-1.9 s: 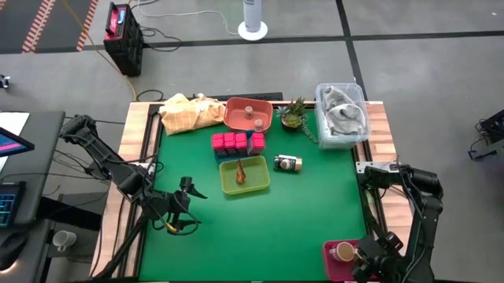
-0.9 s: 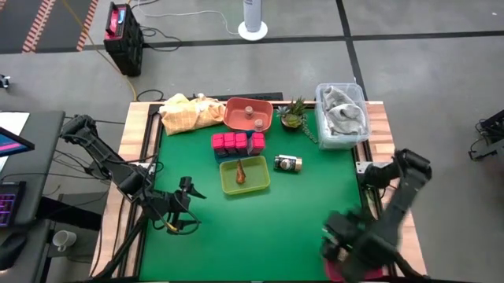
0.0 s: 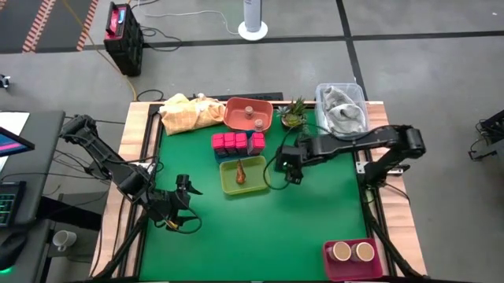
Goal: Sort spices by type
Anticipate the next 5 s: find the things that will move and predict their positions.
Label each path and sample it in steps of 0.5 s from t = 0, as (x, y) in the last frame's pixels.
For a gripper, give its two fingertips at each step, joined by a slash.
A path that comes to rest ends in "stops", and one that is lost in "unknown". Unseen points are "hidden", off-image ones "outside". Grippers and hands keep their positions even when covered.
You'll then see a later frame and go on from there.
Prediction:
dark-labelled spice jar with gold lid: (287, 163) (287, 163) (287, 163) (287, 163) (287, 163) (287, 163) (286, 162) (276, 162) (269, 162) (269, 165) (268, 167)
robot's left gripper: (202, 195)/(198, 217) (206, 190)/(205, 211) (209, 184)/(210, 205) (209, 182)/(209, 204) (207, 181)/(208, 203) (207, 177)/(209, 198) (226, 166)/(228, 187) (247, 160)/(249, 177) (265, 158)/(262, 169) (265, 151)/(263, 159) (264, 153)/(263, 163)
robot's right gripper: (287, 168)/(293, 151) (290, 169)/(294, 152) (288, 172)/(291, 155) (292, 171)/(295, 154) (293, 174)/(295, 157) (293, 173)/(294, 159) (294, 174)/(295, 159) (279, 178)/(284, 166) (271, 179)/(276, 169) (270, 184)/(275, 173) (270, 180)/(275, 168)

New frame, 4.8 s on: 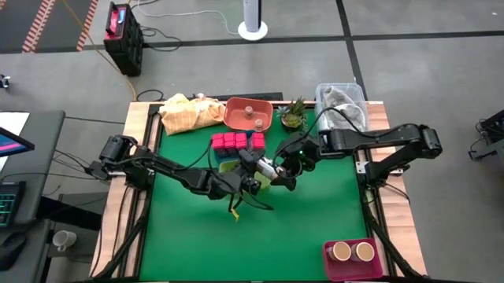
dark-labelled spice jar with gold lid: (269, 167) (268, 165) (267, 163) (267, 163) (266, 165) (266, 166) (266, 166) (267, 166) (276, 171) (296, 204) (313, 246)
robot's left gripper: (265, 153)/(263, 162) (263, 148)/(262, 158) (263, 143)/(262, 154) (263, 153)/(262, 167) (261, 159)/(260, 173) (262, 157)/(262, 172) (266, 157)/(266, 173) (267, 156)/(267, 172) (264, 152)/(265, 172) (248, 161)/(248, 181) (243, 174)/(242, 195)
robot's right gripper: (270, 182)/(274, 170) (270, 173)/(274, 159) (278, 156)/(284, 141) (282, 175)/(280, 152) (276, 179)/(273, 157) (274, 181)/(273, 157) (272, 179)/(272, 155) (271, 175)/(271, 156) (276, 174)/(275, 156) (300, 211)/(298, 193) (316, 254)/(317, 235)

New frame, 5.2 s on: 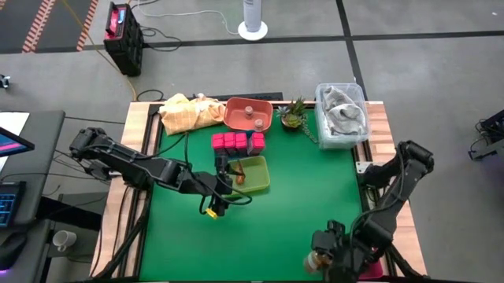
dark-labelled spice jar with gold lid: (317, 261) hidden hidden hidden hidden hidden hidden hidden (339, 257) stops
robot's left gripper: (243, 176)/(242, 197) (243, 177)/(243, 197) (240, 180)/(240, 200) (240, 179)/(239, 200) (239, 179)/(238, 200) (237, 179)/(237, 200) (237, 179)/(237, 200) (237, 180)/(237, 200) (235, 187)/(234, 208) (218, 178)/(219, 198) (206, 175)/(208, 193)
robot's right gripper: (317, 268)/(319, 249) (327, 277)/(330, 258) (323, 258)/(326, 239) (334, 257)/(338, 239) (337, 258)/(342, 240) (334, 259)/(339, 242) (331, 262)/(338, 243) (333, 263)/(340, 243) (305, 232)/(309, 212) (296, 200)/(297, 182) (289, 182)/(290, 164)

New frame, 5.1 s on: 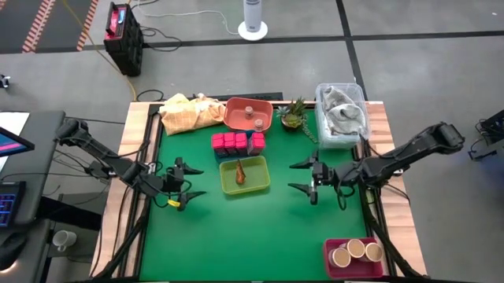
robot's left gripper: (204, 174)/(206, 192) (200, 161)/(204, 178) (202, 141)/(209, 156) (202, 139)/(209, 155) (202, 140)/(209, 155) (203, 138)/(210, 152) (198, 133)/(208, 147) (201, 139)/(208, 154) (202, 136)/(209, 151) (204, 134)/(211, 148) (208, 141)/(213, 157)
robot's right gripper: (288, 183)/(289, 166) (287, 179)/(289, 162) (266, 156)/(272, 141) (249, 144)/(254, 131) (245, 145)/(249, 131) (242, 142)/(246, 128) (252, 139)/(256, 124) (260, 145)/(254, 131) (264, 146)/(261, 130) (254, 134)/(261, 122) (247, 139)/(257, 131)

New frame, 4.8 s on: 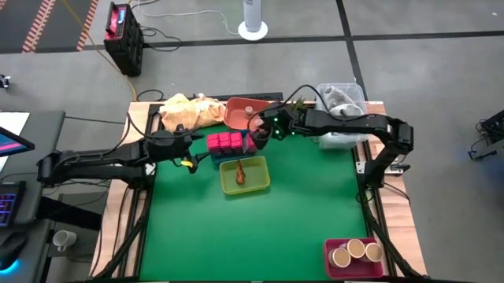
spice tin with pink lid: (251, 142) (251, 142) (251, 141) (250, 141) (248, 141) (245, 140) (244, 141) (243, 142) (241, 144) (239, 145) (237, 147)
robot's left gripper: (206, 137)/(212, 152) (209, 144)/(213, 161) (210, 148)/(213, 165) (211, 149)/(213, 166) (211, 150)/(213, 167) (211, 150)/(213, 167) (211, 151)/(213, 168) (211, 151)/(213, 168) (205, 146)/(210, 162) (198, 140)/(206, 154) (198, 140)/(206, 154)
robot's right gripper: (249, 135)/(258, 126) (245, 143)/(258, 134) (244, 142)/(258, 135) (249, 141)/(265, 134) (243, 144)/(259, 138) (244, 145)/(253, 141) (244, 137)/(253, 132) (249, 146)/(255, 137) (231, 151)/(229, 138) (234, 159)/(230, 148) (237, 158)/(232, 148)

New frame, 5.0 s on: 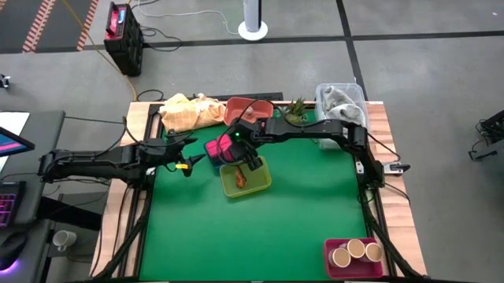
spice tin with pink lid: (237, 147) (235, 148) (234, 150) (232, 151) (232, 149) (233, 152) stops
robot's right gripper: (237, 158)/(232, 148) (237, 162)/(231, 151) (237, 160)/(231, 150) (236, 160)/(231, 150) (236, 154)/(233, 142) (237, 162)/(231, 152) (237, 163)/(233, 152) (236, 165)/(230, 150) (229, 157)/(223, 139) (228, 157)/(224, 139) (232, 143)/(232, 126)

